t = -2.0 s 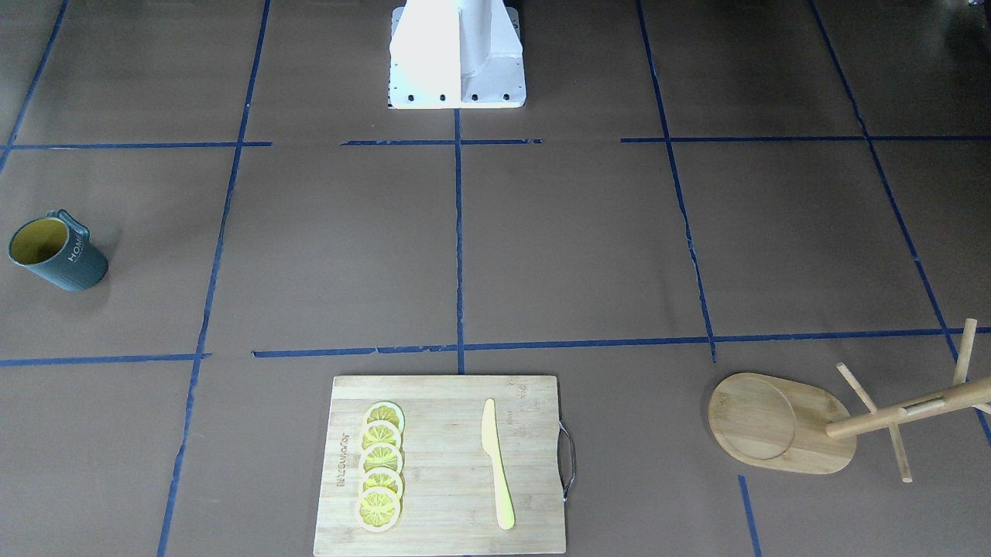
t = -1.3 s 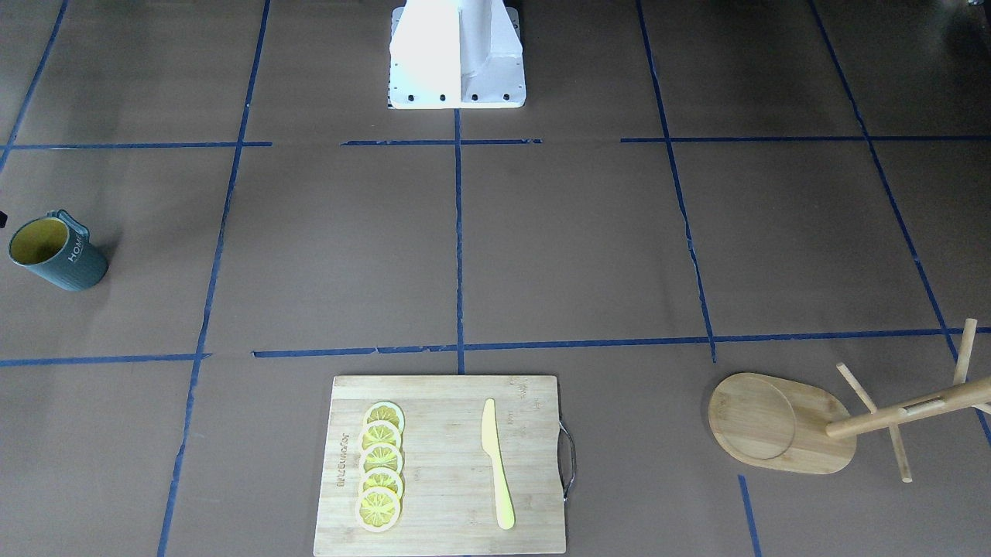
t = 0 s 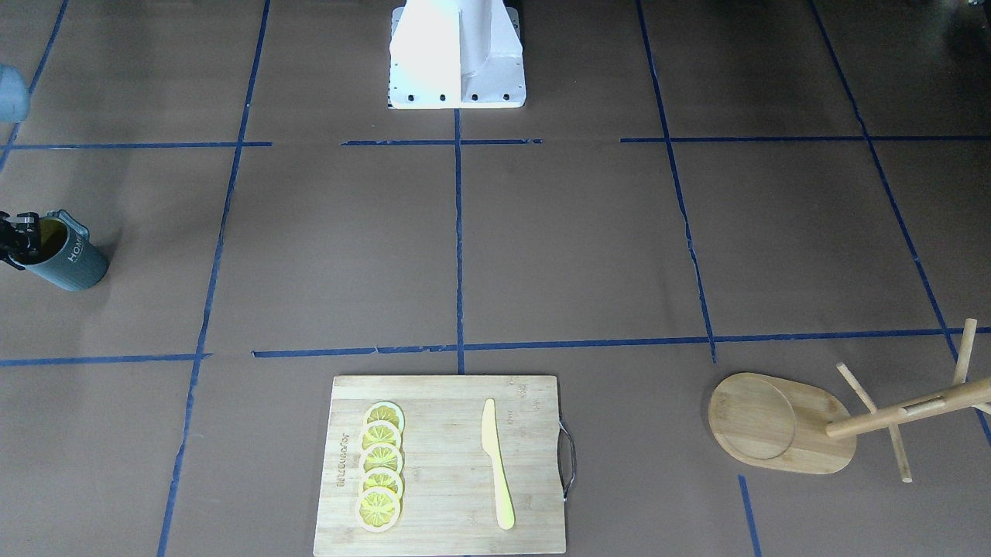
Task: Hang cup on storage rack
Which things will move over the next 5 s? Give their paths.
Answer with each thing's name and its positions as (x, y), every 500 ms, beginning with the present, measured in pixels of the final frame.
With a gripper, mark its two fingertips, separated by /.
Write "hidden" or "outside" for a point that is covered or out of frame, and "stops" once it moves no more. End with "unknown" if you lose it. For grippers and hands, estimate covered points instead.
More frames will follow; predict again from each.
blue mug with yellow interior: (59, 252) (63, 252) (121, 249) (212, 242) (304, 236) (362, 234) (414, 232) (450, 229) (452, 226) stops
robot's right gripper: (30, 254)/(2, 259) (23, 255)/(20, 255) (52, 242)/(49, 242) (162, 233)/(160, 232) (272, 225)/(270, 223) (367, 212)/(365, 211) (417, 217)/(415, 216) (427, 212)/(426, 210) (432, 206)/(430, 205) (436, 208)/(428, 203) (437, 196)/(399, 173)

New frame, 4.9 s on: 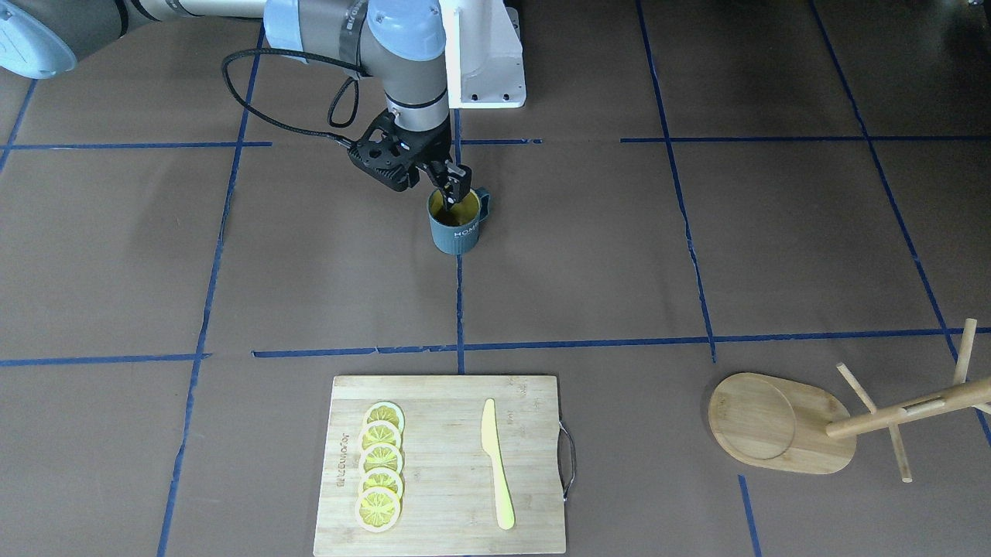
robot's left gripper: outside outside outside outside outside outside/(972, 186) (903, 228)/(845, 197) (747, 233)/(703, 188) (659, 230)/(622, 185) (581, 212)/(545, 171) (533, 194)/(500, 157)
robot's right gripper: (444, 205)/(412, 185) (351, 172)/(291, 152) (108, 200)/(26, 196) outside outside outside outside outside outside stops

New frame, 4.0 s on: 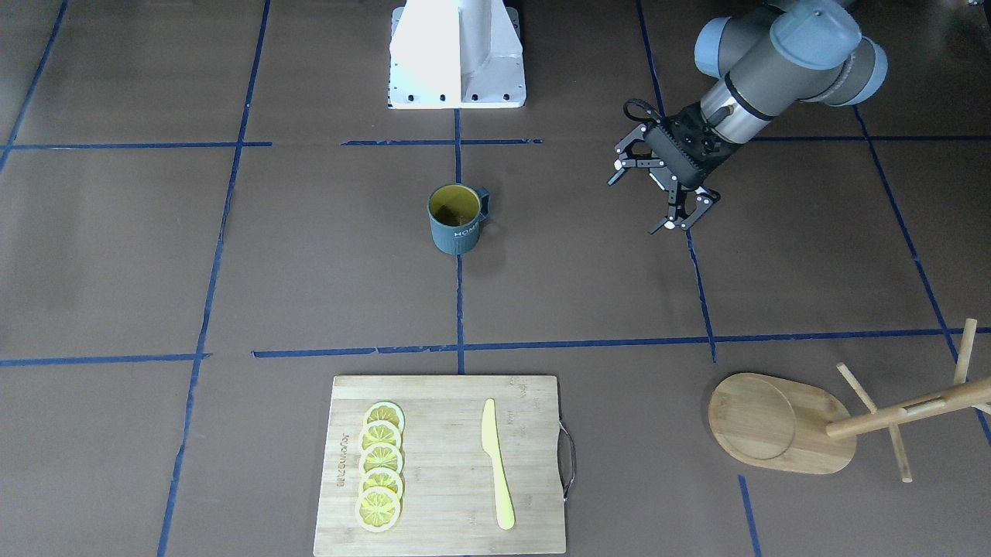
blue mug with yellow interior: (457, 220) (457, 220) (457, 220) (457, 220) (457, 220) (457, 220) (457, 220) (457, 220) (453, 217) (456, 221) (474, 241)
robot's left gripper: (651, 230)/(614, 185) (577, 211)/(541, 170) (529, 195)/(496, 157) (505, 204)/(474, 169) (500, 211)/(467, 177) (498, 217)/(465, 184) (494, 222)/(462, 191) (485, 220)/(464, 199) (477, 214)/(469, 207) (467, 207)/(459, 198) (487, 229)/(477, 221)

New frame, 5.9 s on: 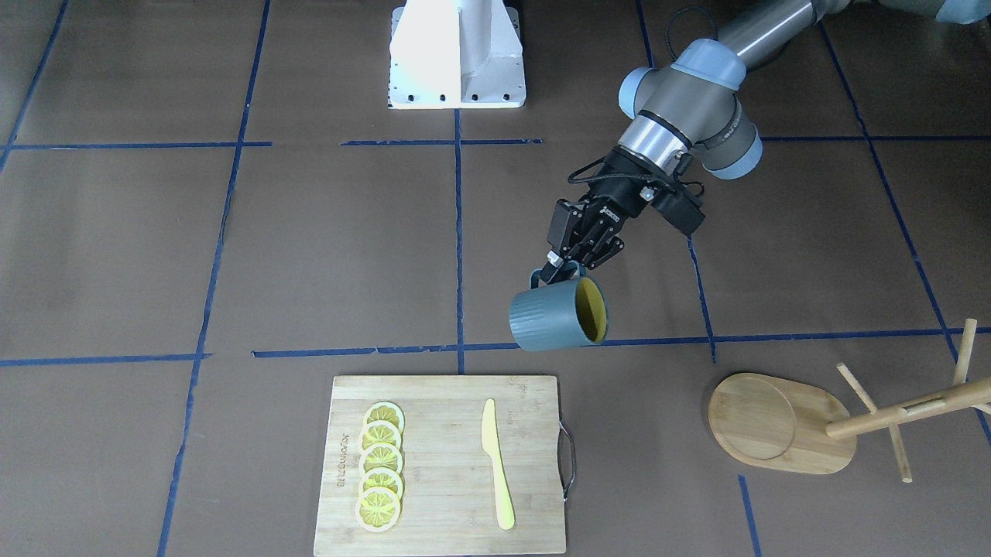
blue mug with yellow interior: (557, 313) (682, 374) (768, 411) (809, 414) (837, 408) (866, 401) (878, 398) (883, 397) (888, 396) (892, 402) (895, 411)
robot's left gripper: (568, 295)/(561, 292) (650, 335)/(652, 337) (746, 376)/(760, 382) (822, 380)/(843, 386) (846, 372)/(867, 379) (857, 361)/(878, 367) (866, 355)/(887, 361) (871, 354)/(891, 360) (874, 357)/(895, 363) (874, 359)/(902, 368) (850, 342)/(937, 368)

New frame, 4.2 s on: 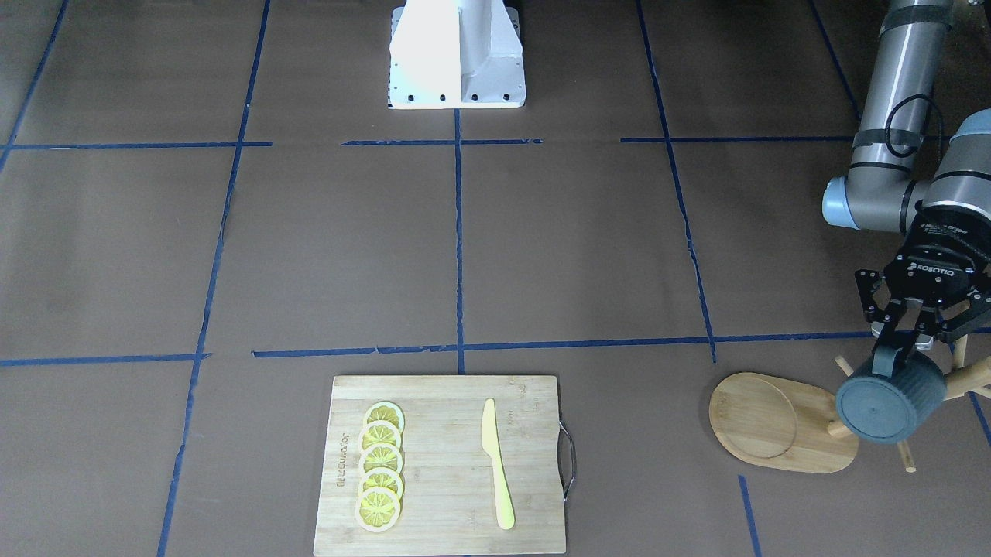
blue mug with yellow interior: (890, 396) (893, 405) (896, 415) stops
robot's left gripper: (875, 358)/(896, 364) (866, 355)/(912, 369) (848, 340)/(938, 366) (844, 312)/(938, 336) (808, 254)/(888, 258) (763, 239)/(778, 225) (807, 238)/(784, 212) (862, 275)/(814, 243) (958, 298)/(886, 271) outside/(975, 213) outside

